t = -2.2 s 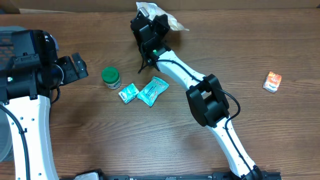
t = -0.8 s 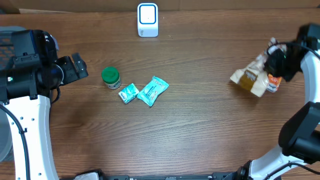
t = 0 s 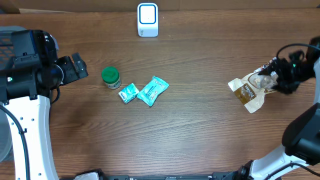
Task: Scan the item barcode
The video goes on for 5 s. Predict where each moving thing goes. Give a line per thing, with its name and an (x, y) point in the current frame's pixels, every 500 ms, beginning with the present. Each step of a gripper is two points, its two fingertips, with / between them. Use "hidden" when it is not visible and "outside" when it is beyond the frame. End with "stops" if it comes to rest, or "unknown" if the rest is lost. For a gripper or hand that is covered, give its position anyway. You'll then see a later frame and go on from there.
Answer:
large teal wipes packet: (153, 91) (153, 91) (153, 91) (163, 93) (182, 95) (185, 94) (183, 93) (184, 88) stops
robot's right gripper: (257, 74)/(269, 85) (184, 60)/(195, 63) (140, 75)/(151, 77) (143, 91)/(154, 94) (177, 85)/(188, 87) (187, 92)/(197, 94) (186, 95)/(186, 95) (198, 78)/(198, 78) (195, 82)/(195, 82) (166, 103)/(177, 96) (188, 82)/(199, 84)

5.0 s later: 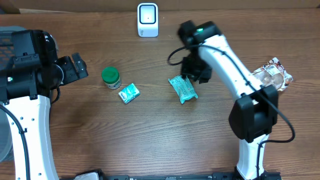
large teal wipes packet: (183, 89) (183, 89) (184, 89) (190, 83) (192, 80) (190, 81) (187, 82) (185, 80) (191, 54) (181, 42) hidden
robot's right gripper: (188, 82)/(199, 84) (175, 94)/(175, 94) (183, 105)/(184, 105) (205, 90)/(205, 90) (204, 60)/(218, 63) (195, 72)/(205, 74) (192, 81)/(193, 81) (191, 82)/(191, 82) (199, 46)/(199, 46) (191, 47)/(191, 47) outside

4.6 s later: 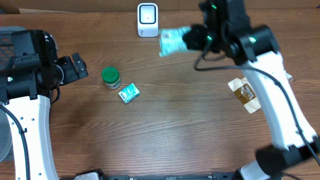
large teal wipes packet: (178, 40) hidden hidden (156, 5) (153, 7) (152, 8) (150, 7) (157, 16) (195, 45) (226, 64) (249, 77)
robot's right gripper: (187, 38)/(187, 38) outside (157, 1)/(157, 1) (156, 1)/(157, 0) (153, 3)/(153, 3) (150, 6)/(150, 6) (148, 1)/(148, 1) (152, 3)/(152, 3) (207, 34)/(207, 34) (244, 65)/(244, 65) (260, 75)/(272, 84)

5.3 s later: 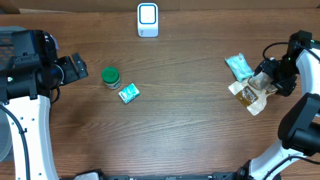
small teal tissue pack: (129, 93) (129, 93) (129, 93) (129, 93) (129, 93) (129, 93) (149, 87) (169, 81) (166, 84) stops
robot's right gripper: (255, 77)/(276, 92) (239, 57)/(260, 69) (170, 58)/(192, 57) (132, 73)/(144, 68) (131, 84)/(138, 80) (134, 89)/(134, 89) (159, 74)/(160, 74) (177, 81)/(178, 81) (168, 73)/(185, 72) (168, 79)/(175, 73) (169, 86)/(174, 82)

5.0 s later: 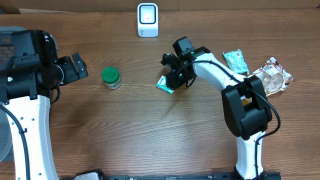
small teal tissue pack: (166, 85) (168, 86) (167, 82) (168, 83) (167, 84) (163, 66) (168, 46) (171, 33) (172, 21) (173, 9) hidden
robot's right gripper: (169, 86)/(174, 82) (173, 86)/(173, 86) (168, 78)/(178, 82) (171, 85)/(179, 87) (173, 86)/(173, 86) (163, 72)/(163, 72) (173, 50)/(173, 50) (173, 46)/(173, 46) (171, 66)/(171, 66) (185, 20)/(185, 20) outside

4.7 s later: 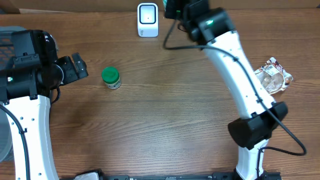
small teal tissue pack: (167, 2) hidden (151, 4) (150, 6) (149, 8) (148, 9) (151, 13) (166, 38) (183, 60) (205, 70) (228, 80)
robot's right gripper: outside outside (154, 5)/(154, 5) (155, 2)/(155, 2) (153, 7)/(153, 7) (151, 9)/(151, 9) (151, 14)/(151, 14) (144, 22)/(144, 22) (194, 65)/(194, 65) (235, 75)/(235, 75) (243, 72)/(256, 81)

